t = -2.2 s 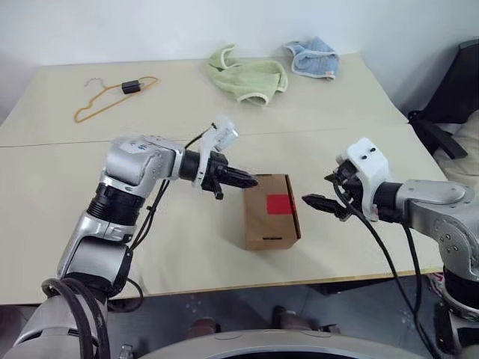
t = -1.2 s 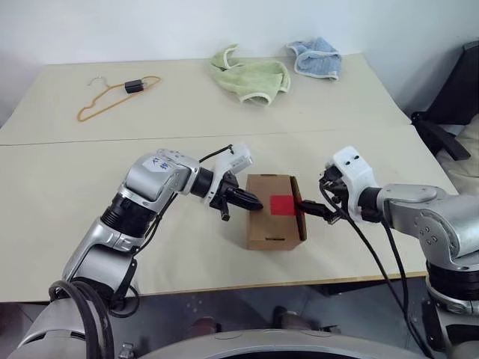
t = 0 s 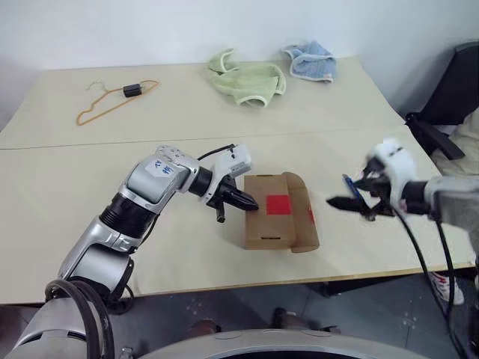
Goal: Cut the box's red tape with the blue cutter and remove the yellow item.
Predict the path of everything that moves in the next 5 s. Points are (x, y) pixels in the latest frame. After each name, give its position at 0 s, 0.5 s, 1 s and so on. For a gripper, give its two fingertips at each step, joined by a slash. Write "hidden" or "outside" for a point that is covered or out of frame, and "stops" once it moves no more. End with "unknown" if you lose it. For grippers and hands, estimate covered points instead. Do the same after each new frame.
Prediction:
cardboard box with red tape: (280, 212) (278, 212) (274, 212) (273, 212) (278, 212) (285, 210) (296, 200) (302, 188) (303, 184) (304, 180) (308, 176)
left gripper: (258, 209)/(257, 206) (254, 210)/(253, 207) (248, 212)/(247, 209) (245, 213)/(244, 210) (251, 213)/(251, 210) (259, 212)/(258, 209) (264, 211)/(263, 208) (264, 214)/(263, 211) (268, 209)/(267, 206) (280, 192)/(279, 189) (280, 189)/(279, 186)
right gripper: (326, 200)/(352, 184) (311, 199)/(327, 190) (293, 212)/(301, 207) (284, 220)/(286, 218) (291, 220)/(294, 218) (301, 218)/(304, 215) (314, 202)/(317, 199) (323, 182)/(326, 179) (325, 175)/(328, 172) (326, 169)/(330, 165) (331, 166)/(335, 162)

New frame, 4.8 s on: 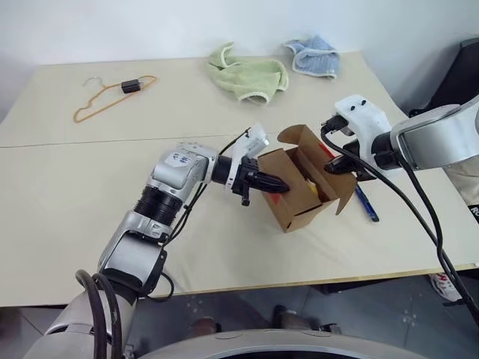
cardboard box with red tape: (306, 179) (309, 177) (304, 191) (310, 188) (317, 188) (323, 191) (328, 195) (332, 195) (329, 178) (329, 175) (326, 173)
yellow and white plush toy: (305, 191) (289, 192) (268, 192) (273, 189) (284, 185) hidden hidden (304, 184) (287, 186) (281, 191) (290, 179)
left gripper: (290, 190)/(289, 187) (265, 193)/(264, 190) (245, 210)/(244, 207) (242, 207)/(242, 204) (239, 205)/(238, 202) (280, 198)/(278, 188) (322, 191)/(318, 175) (340, 190)/(335, 166) (301, 194)/(297, 171) (289, 200)/(288, 181) (300, 182)/(299, 168)
right gripper: (323, 168)/(327, 165) (338, 171)/(342, 167) (339, 197)/(346, 192) (349, 191)/(368, 176) (363, 180)/(394, 156) (366, 184)/(401, 159) (369, 188)/(407, 162) (375, 189)/(417, 164) (372, 190)/(412, 165) (373, 189)/(414, 164) (382, 188)/(423, 153)

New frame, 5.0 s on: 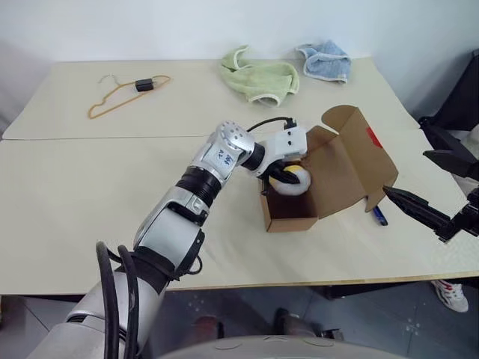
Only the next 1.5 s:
cardboard box with red tape: (326, 173) (321, 172) (316, 171) (313, 171)
yellow and white plush toy: (290, 179) (286, 122) (173, 122) (138, 164)
left gripper: (300, 182)/(299, 168) (296, 119)/(290, 111) (183, 120)/(169, 113) (153, 163)/(138, 154)
right gripper: (382, 188)/(423, 153) (394, 175)/(432, 135) (382, 177)/(407, 135) (372, 171)/(393, 132)

